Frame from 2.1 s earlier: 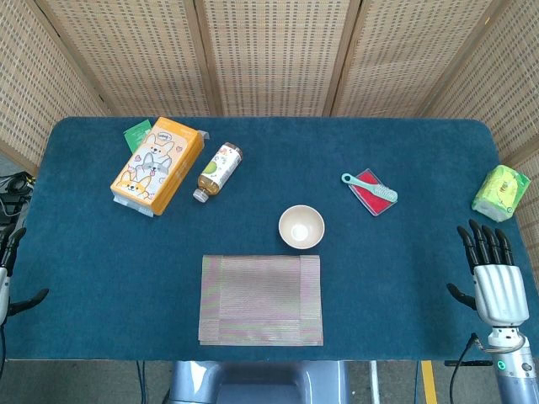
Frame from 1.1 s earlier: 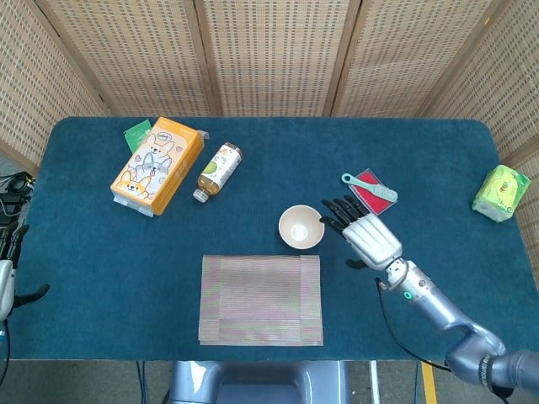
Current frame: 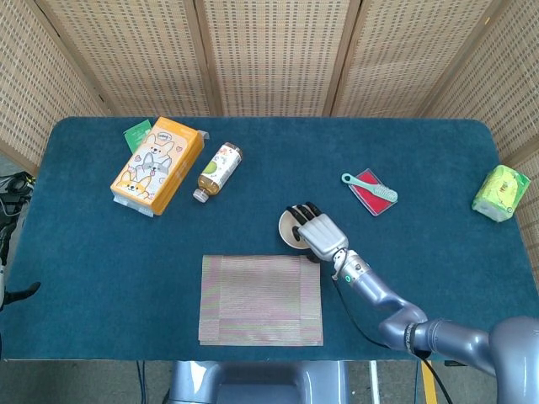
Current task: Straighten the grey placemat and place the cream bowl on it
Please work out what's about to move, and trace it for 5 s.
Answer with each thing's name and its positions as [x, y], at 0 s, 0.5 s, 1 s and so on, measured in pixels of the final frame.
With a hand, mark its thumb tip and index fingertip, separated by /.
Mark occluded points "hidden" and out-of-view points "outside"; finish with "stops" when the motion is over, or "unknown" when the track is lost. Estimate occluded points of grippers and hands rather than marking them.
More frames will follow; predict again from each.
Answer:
cream bowl: [302, 227] [300, 217] [371, 184] [412, 215] [416, 221] stops
left robot hand: [40, 284]/[15, 224] [40, 284]/[15, 224] [43, 284]/[19, 225] [48, 285]/[26, 226] [52, 285]/[32, 225] [108, 301]/[109, 255] [185, 327]/[214, 305] [187, 339]/[212, 324] [191, 343]/[214, 329] [196, 339]/[217, 327] [204, 338]/[222, 327]
right robot hand: [307, 256]/[297, 238] [312, 241]/[307, 235] [376, 213]/[375, 205] [415, 242]/[414, 232] [424, 254]/[419, 198] [432, 267]/[434, 208] [440, 280]/[447, 222] [443, 280]/[451, 221] [445, 279]/[455, 220] stops

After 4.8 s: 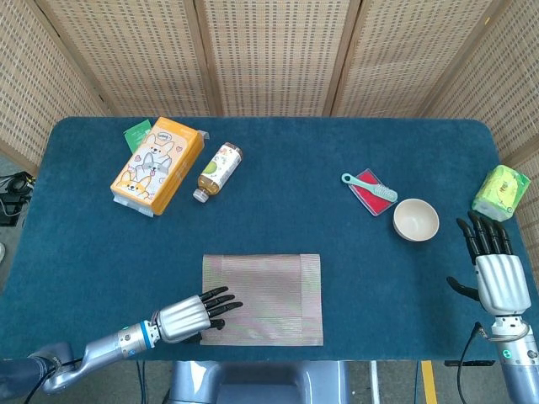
grey placemat: [262, 300] [264, 299] [265, 298] [265, 296] [263, 287] [258, 264] [252, 250] stops
left robot hand: [201, 338]/[221, 327] [207, 337]/[224, 328] [212, 334]/[225, 328] [220, 319]/[228, 315] [220, 256]/[226, 248] [197, 200]/[201, 188] [171, 192]/[168, 152] [110, 222]/[94, 161] [67, 259]/[44, 197] stops
right robot hand: [447, 279]/[457, 219] [447, 278]/[457, 219] [448, 278]/[459, 219] [449, 278]/[460, 219] [447, 278]/[458, 219] [447, 277]/[457, 218] [443, 280]/[450, 222] [412, 301]/[396, 249] [361, 315]/[324, 279] [338, 315]/[298, 283] [323, 313]/[284, 286]

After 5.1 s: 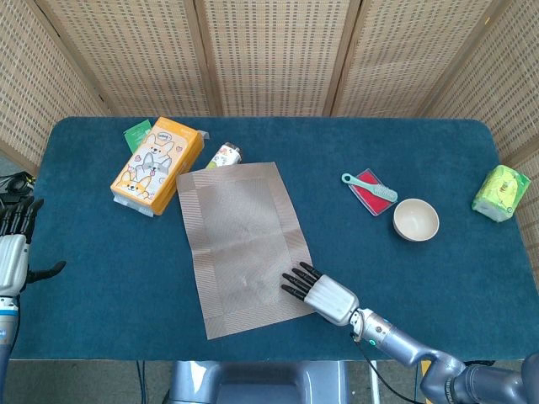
grey placemat: [249, 249] [248, 248] [245, 244] [246, 243] [245, 243] [244, 243] [262, 260] [304, 269] [313, 255] stops
left robot hand: [65, 263]/[43, 200] [64, 263]/[42, 200] [64, 263]/[42, 200] [65, 263]/[44, 201] [66, 264]/[46, 202] [67, 265]/[47, 202] [68, 265]/[48, 203] [72, 266]/[54, 204] [69, 264]/[51, 202] [91, 264]/[83, 204] [151, 266]/[169, 217]
right robot hand: [320, 313]/[282, 286] [311, 308]/[274, 282] [305, 299]/[270, 271] [308, 297]/[279, 273] [307, 289]/[293, 276] [305, 291]/[296, 282] [335, 304]/[325, 296] [380, 273]/[370, 261] [370, 209]/[357, 191] [402, 207]/[381, 162] [427, 270]/[424, 211]

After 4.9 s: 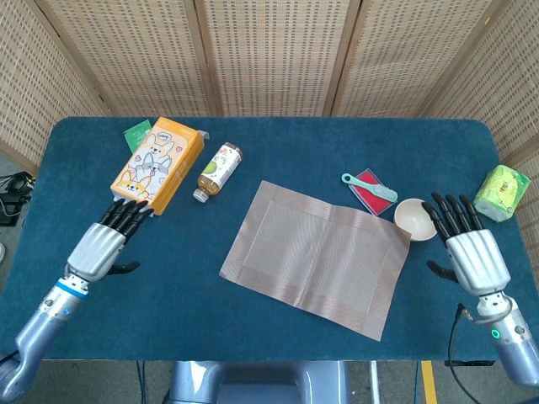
grey placemat: [316, 258] [316, 258] [316, 258] [317, 258] [320, 259] [322, 260] [311, 261] [277, 265] [263, 278] [257, 288] [250, 289]
left robot hand: [138, 264]/[152, 210] [194, 272]/[224, 237] [212, 271]/[244, 243] [222, 270]/[256, 246] [235, 268]/[260, 251] [245, 264]/[256, 256] [233, 264]/[240, 257] [196, 265]/[202, 257] [189, 290]/[195, 284] [189, 315]/[196, 307] [168, 305]/[194, 274]
right robot hand: [428, 263]/[423, 204] [426, 294]/[429, 235] [431, 292]/[435, 235] [433, 292]/[437, 236] [433, 292]/[436, 236] [432, 293]/[436, 236] [433, 294]/[438, 237] [432, 295]/[437, 238] [435, 295]/[440, 237] stops

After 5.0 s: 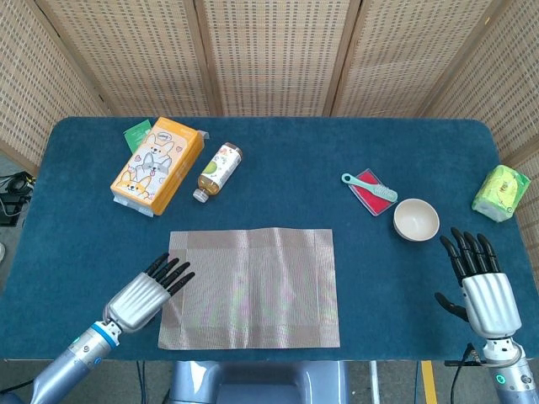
cream bowl: [416, 220] [416, 220] [416, 220] [417, 219] [414, 211] [351, 229] [284, 257] [249, 278] [252, 282] stops
left robot hand: [168, 305]/[194, 274] [121, 277]/[125, 227] [89, 258]/[80, 195] [80, 253]/[67, 190] [78, 252]/[65, 189] [79, 253]/[66, 189] [78, 252]/[65, 188] [78, 252]/[65, 187] [78, 252]/[66, 188] [78, 253]/[64, 188] [65, 268]/[47, 205]
right robot hand: [435, 294]/[441, 237] [430, 281]/[430, 223] [418, 264]/[414, 214] [409, 253]/[407, 224] [408, 241]/[407, 228] [357, 256]/[349, 244] [294, 277]/[285, 266] [257, 296]/[248, 286] [260, 301]/[249, 290] [278, 295]/[249, 271] [365, 274]/[341, 229]

